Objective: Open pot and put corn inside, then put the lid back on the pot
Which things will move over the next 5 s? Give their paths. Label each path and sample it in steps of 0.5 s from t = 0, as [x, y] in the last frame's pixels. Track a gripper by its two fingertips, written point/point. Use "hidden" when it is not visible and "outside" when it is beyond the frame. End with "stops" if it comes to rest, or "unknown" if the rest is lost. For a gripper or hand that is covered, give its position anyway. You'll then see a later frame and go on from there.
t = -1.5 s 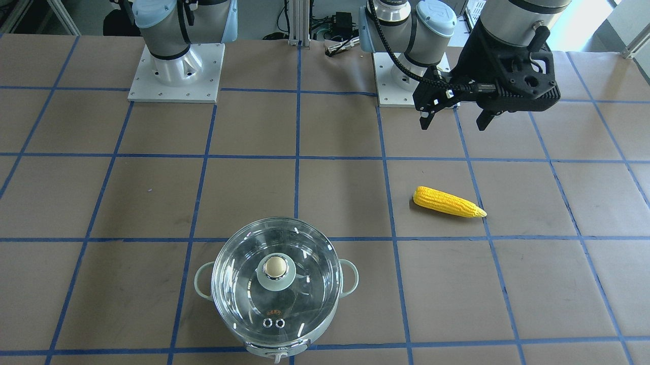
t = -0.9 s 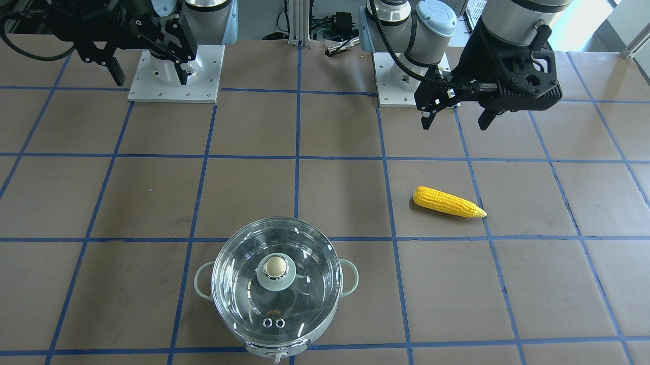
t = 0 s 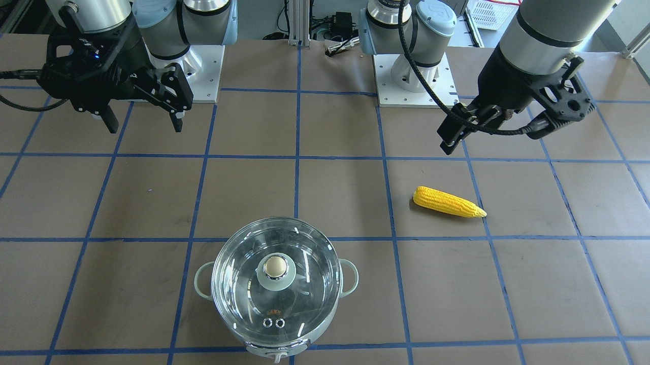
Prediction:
glass pot lid: [276, 280] [276, 280] [276, 280] [276, 280] [276, 280] [276, 280] [276, 280] [276, 280] [276, 280] [275, 280] [263, 267]
robot's left gripper: [486, 132]/[447, 151] [508, 120]/[489, 157] [498, 127]/[490, 166] [482, 149]/[481, 186] [479, 162]/[477, 196] [467, 172]/[460, 202] [459, 183]/[451, 213] [456, 186]/[449, 215] [451, 189]/[446, 212] [450, 195]/[447, 209] [460, 200]/[459, 210]
robot's right gripper: [177, 130]/[117, 130] [172, 132]/[111, 131] [171, 130]/[111, 130] [178, 137]/[119, 136] [206, 208]/[146, 208] [264, 258]/[210, 256] [297, 260]/[246, 261] [298, 265]/[252, 267] [293, 272]/[252, 274] [287, 275]/[258, 276] [286, 275]/[259, 276]

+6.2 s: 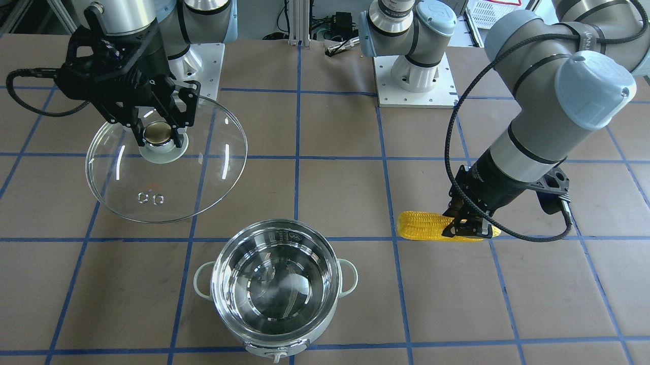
glass pot lid: [167, 158] [164, 154] [164, 154] [164, 155] [164, 155] [164, 155] [164, 156] [177, 180] [241, 234] [274, 265] [273, 272]
yellow corn cob: [446, 227] [379, 253] [344, 263] [309, 273] [278, 283] [275, 289] stops
robot's left gripper: [444, 223]/[446, 235] [378, 249]/[380, 261] [324, 275]/[325, 289] [285, 280]/[285, 293] [278, 278]/[278, 291] [285, 272]/[284, 300] [288, 262]/[287, 299] [315, 244]/[312, 284] [429, 251]/[442, 296] [499, 193]/[501, 236] [516, 161]/[500, 197]
robot's right gripper: [178, 145]/[145, 143] [174, 141]/[142, 140] [174, 141]/[142, 140] [174, 142]/[141, 140] [174, 142]/[141, 140] [174, 142]/[142, 140] [174, 143]/[141, 141] [181, 170]/[148, 168] [255, 233]/[225, 233] [295, 261]/[267, 264] [281, 281]/[253, 283]

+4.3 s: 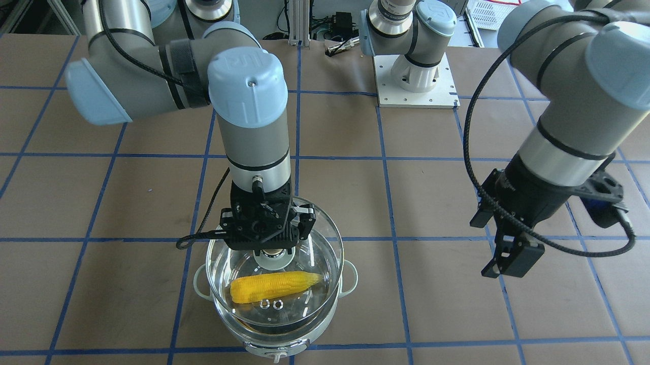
glass pot lid: [274, 262] [273, 269] [272, 276] [272, 283] [275, 278] [276, 275] [277, 276] stops
robot's left gripper: [474, 230]/[486, 276] [510, 171]/[500, 208] [512, 148]/[491, 181] [504, 138]/[467, 159] [495, 138]/[450, 149] [491, 142]/[443, 148] [485, 145]/[437, 149] stops
robot's right gripper: [284, 251]/[256, 252] [292, 273]/[264, 276] [278, 283]/[250, 284] [281, 278]/[254, 278] [285, 273]/[258, 274] [289, 267]/[262, 269] [288, 268]/[262, 270] [288, 271]/[261, 274] stops

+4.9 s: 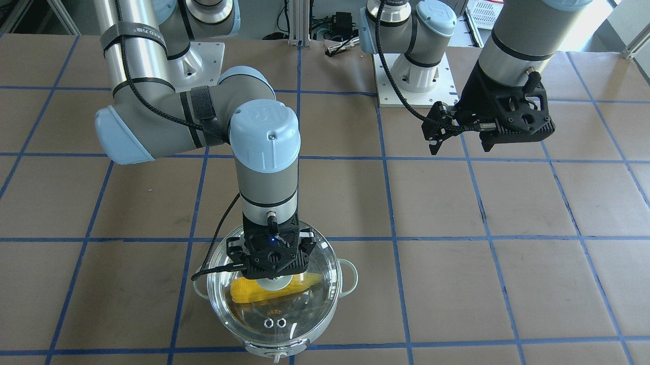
robot's right gripper: [285, 273]/[258, 276] [286, 274]/[259, 277] [286, 276]/[259, 279] [285, 276]/[258, 278] [289, 274]/[262, 276] [287, 274]/[261, 276] [287, 273]/[261, 275] [287, 272]/[261, 274] [292, 268]/[250, 273] [267, 227]/[213, 230] [206, 154]/[150, 150]

